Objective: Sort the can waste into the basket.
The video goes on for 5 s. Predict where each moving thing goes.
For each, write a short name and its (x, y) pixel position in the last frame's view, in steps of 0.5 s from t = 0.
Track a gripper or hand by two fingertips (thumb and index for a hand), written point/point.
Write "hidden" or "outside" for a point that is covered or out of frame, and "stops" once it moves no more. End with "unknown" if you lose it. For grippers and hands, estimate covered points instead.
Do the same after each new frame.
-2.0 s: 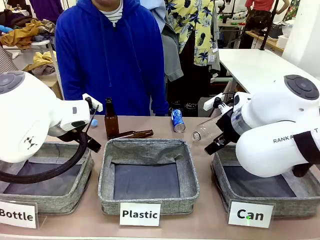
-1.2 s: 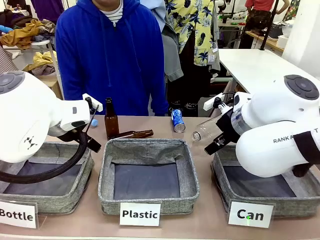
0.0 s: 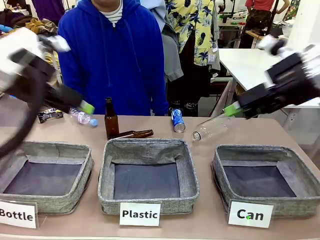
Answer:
brown glass bottle: (111, 121) (111, 121) (111, 121) (111, 121) (110, 118) (61, 123) (28, 146) (16, 167) (16, 169) stops
hand on the left: outside (88, 111)/(85, 116) (97, 83)/(90, 86) (118, 103)/(114, 109) (117, 101)/(114, 104) (67, 103)/(62, 107) (28, 139)/(22, 143) (20, 162)/(13, 166) (47, 132)/(43, 137) (75, 102)/(73, 109) (92, 108)/(89, 112)
robot's left gripper: (93, 113)/(74, 111) outside outside outside outside outside outside outside outside outside outside
robot's right gripper: (244, 117)/(226, 113) (318, 114)/(311, 93) outside outside (259, 87)/(241, 76) (223, 98)/(202, 96) (215, 100)/(195, 98) (190, 110)/(173, 109) (185, 120)/(168, 120) (181, 126)/(176, 126) (180, 123)/(179, 123)

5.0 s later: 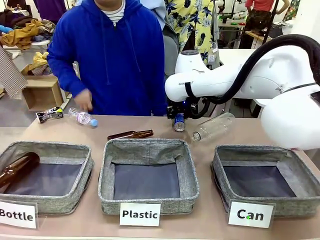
brown glass bottle: (130, 136) (130, 136) (130, 136) (130, 136) (130, 136) (130, 136) (130, 136) (115, 118) (75, 122) (44, 163) (39, 175)
blue and white can: (179, 119) (190, 108) (212, 104) (218, 109) (221, 110) (234, 115) (262, 134) (261, 165) (259, 189) (261, 193) (261, 194)
hand on the left: (92, 108)/(89, 112) outside outside outside (106, 92)/(108, 96) (127, 128)/(131, 134) (127, 132)/(132, 137) (111, 116)/(116, 122) (80, 120)/(70, 134) (57, 163)/(33, 169) (50, 176)/(21, 180)
robot's right gripper: (180, 123)/(179, 123) (189, 111)/(183, 111) (209, 108)/(203, 108) (209, 108)/(203, 108) (218, 115)/(213, 116) (234, 121)/(229, 123) (264, 141)/(262, 145) (262, 141)/(260, 149) (264, 137)/(260, 149) (260, 127)/(252, 117) (259, 121)/(254, 98)

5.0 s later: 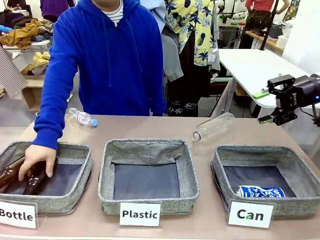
brown glass bottle: (39, 175) (41, 176) (44, 176) stops
large clear plastic bottle: (214, 127) (214, 127) (214, 127) (214, 127) (214, 127) (214, 127) (214, 127) (214, 127) (214, 127) (211, 125) (197, 114)
hand on the left: (50, 176)/(21, 180) (59, 138)/(37, 147) (94, 80)/(94, 86) outside outside outside outside outside outside outside outside
hand on the right: outside outside outside outside outside outside (163, 104)/(169, 109) (193, 108)/(206, 113) (207, 121)/(225, 126) (206, 118)/(223, 124) (191, 116)/(207, 112)
robot's left gripper: outside outside outside outside outside outside outside (7, 109)/(4, 99) (25, 105)/(24, 96) (37, 106)/(38, 100) (50, 114)/(48, 107)

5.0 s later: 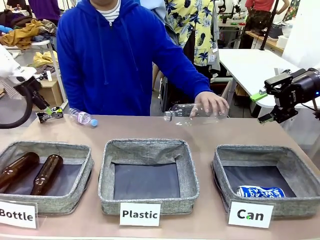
large clear plastic bottle: (197, 114) (171, 130) (151, 154) (146, 176) (145, 185) stops
black and yellow can: (50, 115) (50, 115) (50, 115) (48, 110) (27, 101) (8, 123) (5, 132) (65, 128) (153, 106) (234, 131) (259, 145)
hand on the right: (191, 116)/(207, 112) (176, 123)/(179, 130) (154, 145)/(159, 158) (149, 145)/(157, 154) (155, 110)/(158, 116) (162, 88)/(164, 92) (159, 111)/(163, 114) outside outside outside outside
robot's left gripper: (50, 114)/(48, 107) (51, 117)/(48, 110) (51, 119)/(49, 114) (50, 116)/(49, 114) (30, 101)/(30, 98) outside/(6, 131) outside/(3, 139) (48, 141)/(55, 134) (151, 119)/(152, 112) (232, 138)/(229, 132) (259, 154)/(255, 148)
robot's right gripper: (259, 121)/(252, 100) (259, 121)/(252, 100) (259, 121)/(252, 100) (259, 121)/(252, 100) (259, 121)/(252, 100) (259, 121)/(252, 100) (259, 121)/(252, 100) (291, 123)/(279, 103) outside outside outside

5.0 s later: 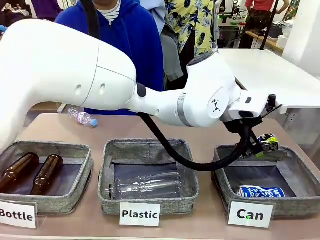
black and yellow can: (259, 145) (253, 147) (253, 158) (254, 170) (255, 181) stops
small plastic bottle with blue cap: (82, 118) (83, 118) (88, 116) (93, 114) (98, 113) (117, 135) (137, 157) (140, 166) (139, 171) stops
hand on the left: outside (93, 115)/(85, 125) (97, 111)/(92, 120) (101, 107)/(100, 116) (105, 104)/(107, 112) (121, 124)/(122, 134) (136, 144)/(136, 156) (118, 121)/(118, 130) (98, 94)/(98, 100) outside outside
robot's left gripper: (259, 154)/(255, 148) (256, 158)/(246, 143) (266, 160)/(257, 146) (277, 157)/(264, 139) (272, 146)/(261, 124) (261, 131)/(250, 109) (269, 147)/(258, 124) (265, 142)/(255, 119) (210, 119)/(200, 99) (119, 112)/(109, 105) (45, 122)/(38, 130)
robot's right gripper: outside outside outside outside outside (313, 120)/(310, 97) outside outside (304, 118)/(298, 97) (238, 109)/(235, 89) (230, 117)/(232, 94)

